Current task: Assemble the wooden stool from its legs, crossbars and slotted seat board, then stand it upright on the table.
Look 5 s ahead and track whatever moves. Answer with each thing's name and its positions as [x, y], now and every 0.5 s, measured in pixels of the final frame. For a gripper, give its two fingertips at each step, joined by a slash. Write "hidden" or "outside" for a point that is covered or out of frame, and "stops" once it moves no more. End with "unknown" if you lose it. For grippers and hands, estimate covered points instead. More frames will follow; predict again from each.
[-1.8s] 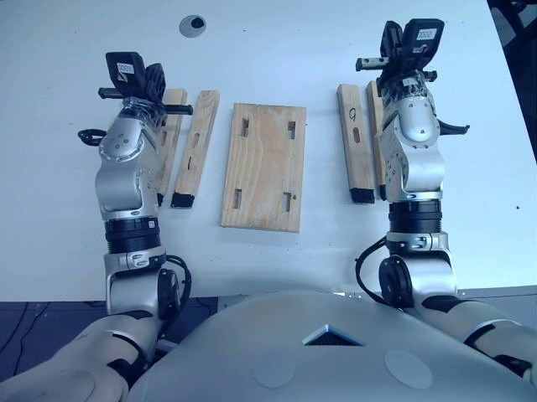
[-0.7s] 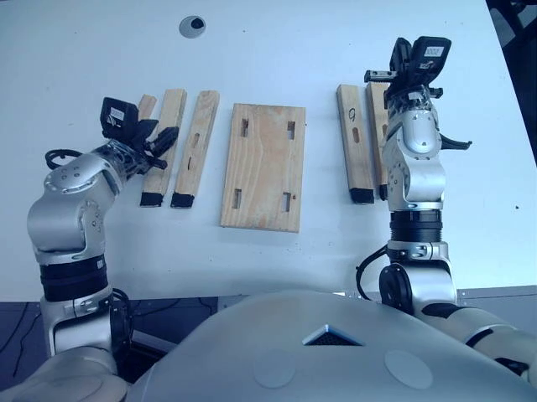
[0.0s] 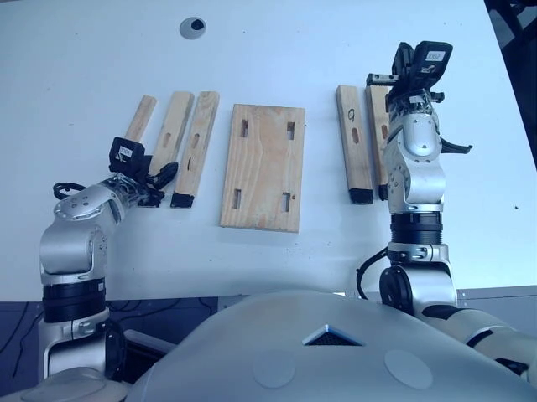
wooden leg with black tip: [166, 147] [202, 88] [295, 27] [336, 48] [332, 63] [326, 76] [320, 78] [314, 73] [308, 81] [269, 57] [157, 124]
left gripper: [154, 156]/[178, 164] [192, 89]/[215, 91] [289, 14]/[314, 16] [327, 42]/[355, 51] [207, 20]/[235, 24] [138, 0]/[165, 0] [200, 31]/[223, 43] [288, 82]/[309, 116] [295, 105]/[312, 131] [262, 80]/[281, 101] [137, 148]/[156, 162]
right gripper: [402, 43]/[411, 45] [402, 42]/[411, 44] outside outside [347, 5]/[359, 0] [332, 35]/[339, 23] [327, 35]/[335, 24] [336, 0]/[349, 0] [315, 3]/[307, 0] [287, 38]/[286, 23] [341, 7]/[346, 3]

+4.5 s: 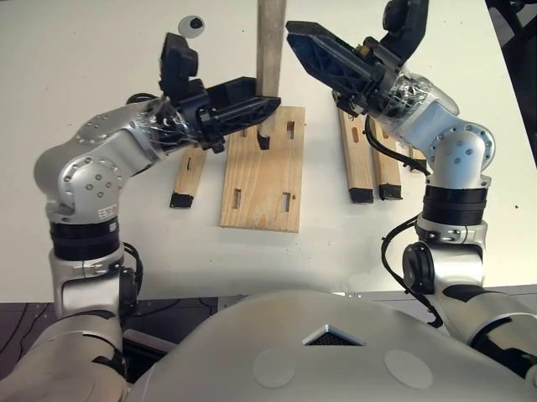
wooden leg with black tip: [269, 57] [157, 124] [156, 130] [155, 137] [154, 143] stops
plain wooden crossbar: hidden [136, 126] [136, 125] [135, 124] [135, 122] [194, 94] [253, 66] [302, 43] [312, 42] [398, 45] [447, 66]
left gripper: [262, 80]/[281, 101] [137, 148]/[156, 162] [130, 146]/[147, 157] [122, 143]/[138, 153] [115, 141]/[128, 148] [170, 116]/[184, 126] [226, 91]/[239, 103] [271, 71]/[285, 86] [273, 68]/[292, 89] [212, 63]/[235, 76] [147, 64]/[170, 69]
right gripper: [287, 38]/[286, 23] [341, 7]/[346, 3] [340, 15]/[345, 12] [339, 23]/[343, 20] [338, 32]/[342, 28] [332, 20]/[339, 18] [326, 9]/[335, 8] [323, 0]/[334, 0] [331, 0]/[341, 0] [425, 4]/[435, 0] [479, 29]/[486, 21]

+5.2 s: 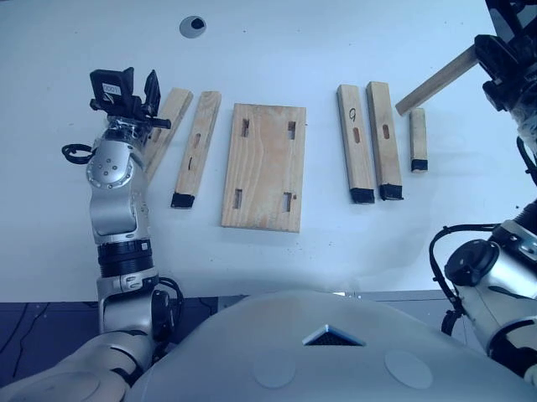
plain wooden crossbar: [442, 79] [423, 104] [417, 106] [416, 106] [418, 106] [414, 106] [414, 104] [413, 102] [412, 89] hidden [354, 7]
wooden leg with black tip: [383, 140] [383, 140] [379, 140] [378, 140] [383, 138] [388, 138] [393, 137] [392, 135] [387, 111] [362, 46] [325, 50]
left gripper: [132, 67]/[154, 70] [138, 77]/[160, 79] [154, 81]/[175, 84] [160, 82]/[181, 85] [163, 76]/[183, 81] [166, 79]/[186, 83] [165, 82]/[185, 85] [162, 77]/[183, 79] [175, 42]/[201, 44] [228, 7]/[259, 7] [216, 0]/[246, 0]
right gripper: [474, 44]/[480, 35] [451, 74]/[456, 66] [443, 80]/[448, 70] [441, 82]/[449, 70] [439, 76]/[454, 79] [426, 77]/[443, 80] [389, 136]/[407, 134] [380, 140]/[408, 133] [373, 116]/[399, 107] [336, 42]/[360, 25] [326, 70]/[339, 42]

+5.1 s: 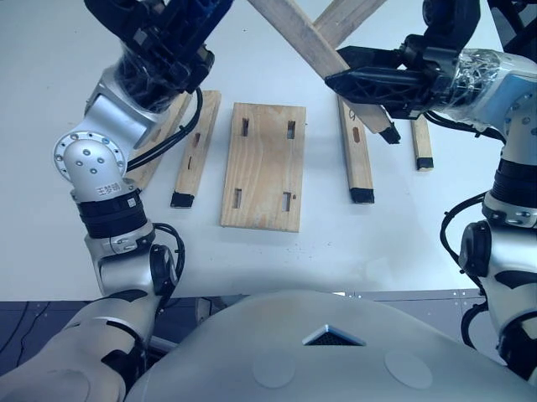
slotted wooden seat board: [264, 167] [264, 167] [264, 167] [264, 167] [266, 166] [275, 152] [282, 128] [279, 123] stops
wooden leg with black tip and pen stroke: [196, 148] [196, 148] [196, 148] [196, 148] [197, 147] [200, 146] [198, 147] [196, 148] [196, 148] [193, 144] [190, 137]
plain wooden crossbar: [354, 7] [312, 3] [256, 78] [257, 128] [260, 159] [274, 161] [292, 134] [289, 127] stops
wooden leg with black tip: [317, 54] [289, 57] [182, 87] [190, 124] [186, 143] [205, 148] [225, 129] [222, 122] stops
left gripper: [210, 0]/[240, 0] [176, 0]/[210, 0] [154, 4]/[161, 25] [179, 69]/[186, 90] [185, 106]/[185, 143] [205, 121]/[206, 159] [211, 113]/[222, 151] [166, 123]/[190, 152] [165, 147]/[195, 168] [172, 160]/[199, 176] [164, 159]/[186, 170]
right gripper: [325, 80]/[336, 50] [316, 104]/[318, 70] [388, 51]/[391, 47] [393, 48]/[396, 44] [384, 63]/[387, 59] [371, 75]/[374, 71] [367, 67]/[369, 63] [377, 60]/[380, 56] [387, 62]/[390, 58] [390, 66]/[393, 62] [390, 69]/[394, 64]

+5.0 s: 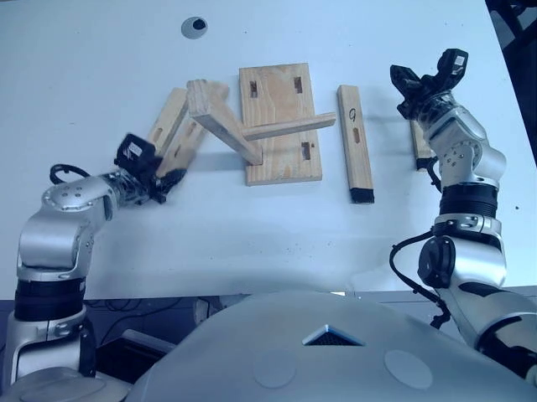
wooden leg with black tip and pen stroke: [190, 137] hidden [258, 13] [285, 13] [316, 34] [344, 68] [352, 69] [355, 71] [350, 75] [357, 86] [352, 89]
left gripper: [164, 159]/[186, 170] [227, 0]/[248, 0] [256, 4]/[274, 34] [224, 2]/[242, 13] [206, 0]/[223, 0] outside outside [198, 0]/[221, 0] [203, 0]/[226, 0] [215, 0]/[235, 2] [263, 50]/[275, 76]
right gripper: [390, 69]/[394, 64] outside outside outside outside [367, 8]/[381, 0] [374, 18]/[384, 3] [372, 34]/[374, 12] [358, 53]/[360, 23] [366, 78]/[367, 42] [360, 88]/[362, 50]

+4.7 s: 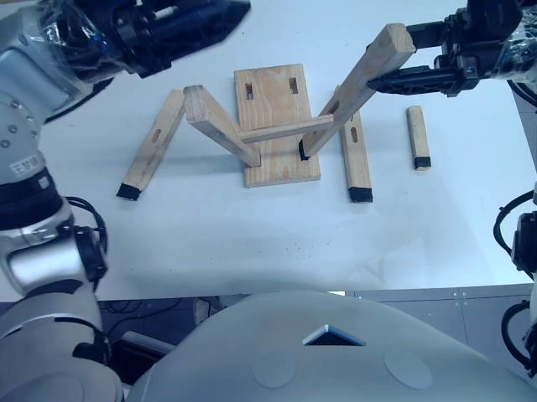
slotted wooden seat board: [277, 124] [268, 117] [264, 112] [261, 111] [261, 101] [259, 93] [250, 99] [248, 104] [248, 116] [254, 119] [251, 127]
wooden leg with black tip and pen stroke: [357, 89] [348, 89] [341, 80] [329, 79] [323, 64] [318, 57] [311, 74] [303, 72] [295, 100] [302, 101] [286, 120]
plain wooden crossbar: [287, 129] [280, 115] [274, 108] [269, 109] [265, 100] [260, 94] [254, 101] [246, 99] [236, 120] [241, 122] [228, 132]
wooden leg with black tip: [221, 126] [216, 116] [210, 109] [207, 112] [201, 106] [195, 101] [190, 98] [182, 90] [168, 106] [173, 106] [160, 110]
left gripper: [235, 0]/[251, 5] [282, 83]/[290, 124] [290, 87]/[297, 108] [286, 87]/[293, 108] [281, 75]/[291, 95] [277, 65]/[289, 85] outside [175, 0]/[196, 0] [133, 0]/[156, 0] [142, 104]/[153, 109] [173, 143]/[180, 149]
right gripper: [367, 84]/[368, 47] [356, 91]/[358, 52] [348, 81]/[349, 43] [332, 81]/[332, 44] [323, 68]/[322, 26] [315, 62]/[314, 19] [315, 81]/[312, 42] [304, 81]/[299, 44] [284, 129]/[277, 93] [306, 60]/[312, 43] [265, 112]/[269, 103]

